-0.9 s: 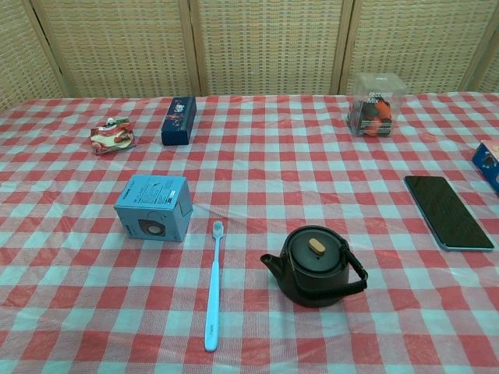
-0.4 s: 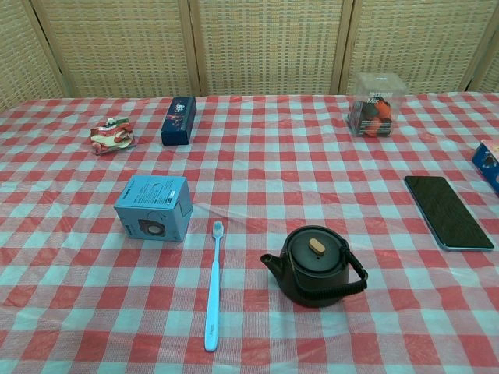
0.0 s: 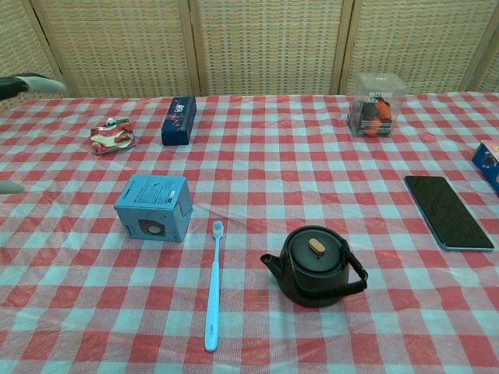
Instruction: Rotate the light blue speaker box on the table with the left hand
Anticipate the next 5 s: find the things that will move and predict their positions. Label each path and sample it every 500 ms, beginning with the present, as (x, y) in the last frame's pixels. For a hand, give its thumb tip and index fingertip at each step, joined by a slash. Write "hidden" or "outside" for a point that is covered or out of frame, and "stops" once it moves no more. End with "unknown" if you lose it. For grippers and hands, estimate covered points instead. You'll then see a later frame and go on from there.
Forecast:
light blue speaker box: (154, 207) (157, 205) (146, 195) (100, 191) (93, 224) (114, 212) (126, 204) (125, 205) (122, 201) (102, 198) (82, 226)
left robot hand: (22, 189)/(64, 89) (123, 212)/(164, 127) (134, 205)/(152, 161) (84, 191)/(105, 161) (80, 216)/(104, 194) (101, 188)/(150, 125) (66, 196)/(128, 124) (88, 210)/(134, 155) (100, 215)/(134, 170) (75, 206)/(117, 166) (56, 225)/(106, 196)

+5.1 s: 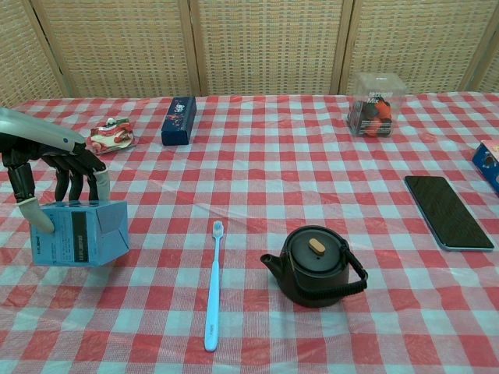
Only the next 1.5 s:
light blue speaker box: (79, 233) (91, 230) (105, 215) (105, 215)
left robot hand: (52, 231)/(104, 203) (66, 218)/(117, 182) (54, 168)/(101, 103) (16, 135)/(55, 53)

